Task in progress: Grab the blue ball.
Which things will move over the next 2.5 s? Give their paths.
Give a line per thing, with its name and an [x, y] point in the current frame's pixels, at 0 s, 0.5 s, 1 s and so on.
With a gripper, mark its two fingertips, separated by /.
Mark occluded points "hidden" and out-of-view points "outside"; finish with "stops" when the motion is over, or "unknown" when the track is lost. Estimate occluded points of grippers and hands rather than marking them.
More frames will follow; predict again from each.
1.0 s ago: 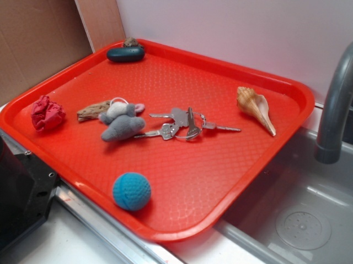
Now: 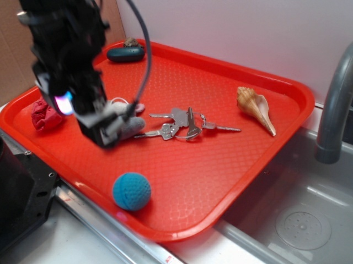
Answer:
blue ball: [132, 191] [132, 191] [130, 189] [126, 184] [120, 177] [113, 169]
robot's right gripper: [72, 112]/[103, 136] [96, 164]/[125, 192] [110, 202]/[139, 235] [110, 174]/[142, 198] [114, 177]/[145, 201] [124, 181]/[144, 198]

